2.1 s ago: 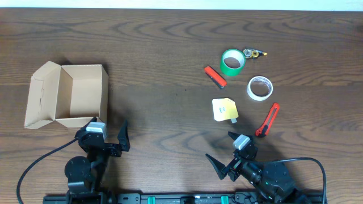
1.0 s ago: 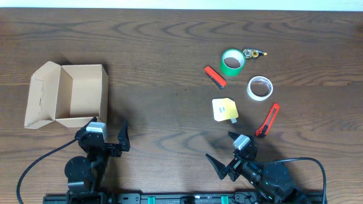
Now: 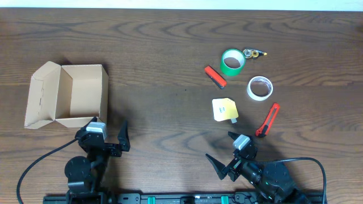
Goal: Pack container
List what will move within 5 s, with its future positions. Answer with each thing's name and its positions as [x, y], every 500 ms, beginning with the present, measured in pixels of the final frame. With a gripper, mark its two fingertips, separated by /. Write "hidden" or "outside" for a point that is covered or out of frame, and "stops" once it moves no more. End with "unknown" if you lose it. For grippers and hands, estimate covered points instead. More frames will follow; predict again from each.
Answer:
open cardboard box: [67, 95] [67, 95] [67, 95] [67, 95] [67, 95] [86, 85] [117, 72] [179, 55] [176, 65] [173, 70] [173, 80]
left gripper: [95, 117]/[126, 121] [102, 118]/[132, 122] [88, 101]/[114, 101] [85, 90]/[107, 88] [98, 89]/[115, 87] [115, 84]/[126, 83] [139, 83]/[144, 85] [178, 96]/[178, 102] [175, 98]/[175, 103] [174, 102]/[174, 107] [173, 103]/[176, 114]

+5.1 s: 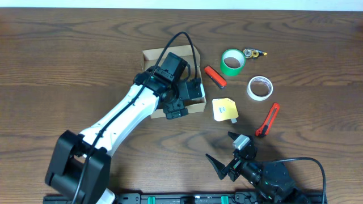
left gripper: [172, 103]/[176, 116] [160, 89]/[167, 108] [148, 76]/[158, 99] [137, 66]/[150, 93] [135, 70]/[147, 98] [132, 74]/[144, 103] stops
right gripper: [206, 154]/[229, 133] [206, 154]/[229, 133] [206, 154]/[229, 133] [208, 152]/[231, 131] [218, 142]/[245, 126] [229, 131]/[258, 120] [226, 106]/[254, 97] [230, 84]/[255, 79] [237, 65]/[259, 64] [240, 57]/[256, 58] [238, 55]/[245, 56]

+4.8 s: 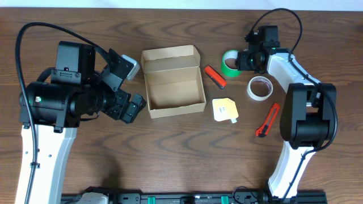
green tape roll: [233, 63] [228, 49] [206, 39] [179, 67] [164, 84] [159, 84] [157, 87] [162, 92] stops
right gripper: [239, 62]/[246, 62] [237, 45]/[243, 45] [217, 34]/[223, 33] [188, 62]/[193, 60] [170, 78]/[176, 76] [164, 81]/[170, 79] [161, 83]/[168, 81] [160, 84]/[173, 80] [195, 65]/[213, 60] [237, 70]/[254, 70] [242, 82]/[258, 84]

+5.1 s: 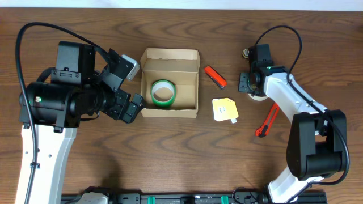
white tape roll: [260, 88] [260, 88] [260, 73] [224, 79] [184, 87] [166, 91] [166, 93] [165, 93] [165, 93] [164, 94] [161, 94]
right gripper: [242, 84]/[258, 86] [245, 88]/[252, 88] [246, 70]/[252, 70] [210, 79]/[216, 78] [172, 90]/[178, 88] [154, 96]/[160, 93] [153, 97]/[159, 94] [167, 89]/[176, 86] [179, 88]/[188, 84] [176, 92]/[183, 90] [172, 91]/[179, 89]

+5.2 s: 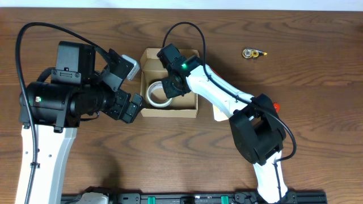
small red stapler: [216, 77] [216, 77] [216, 77] [216, 77] [216, 77] [216, 77] [216, 77] [217, 72] [221, 48] [190, 74] [187, 91]
right gripper: [170, 91]/[177, 88] [188, 74]/[197, 72] [206, 58]/[216, 55] [234, 52]/[249, 50] [224, 66]/[244, 59] [216, 75]/[231, 68] [213, 80]/[222, 74] [214, 73]/[222, 70] [217, 49]/[226, 47] [185, 73]/[194, 72] [182, 90]/[191, 90]

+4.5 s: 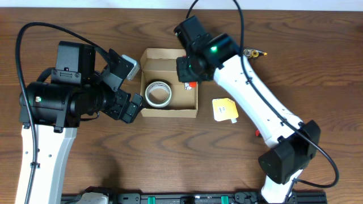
small red stapler: [190, 74] [187, 91] [190, 93] [189, 95] [191, 94] stops
right gripper: [185, 73]/[194, 72] [182, 90]/[191, 90] [185, 92]/[193, 92] [183, 93]/[196, 93] [215, 74]/[233, 79] [243, 75]/[267, 86] [257, 101]/[284, 117] [260, 114]/[280, 126] [264, 115]/[275, 122] [265, 115]/[273, 120] [264, 113]/[272, 118]

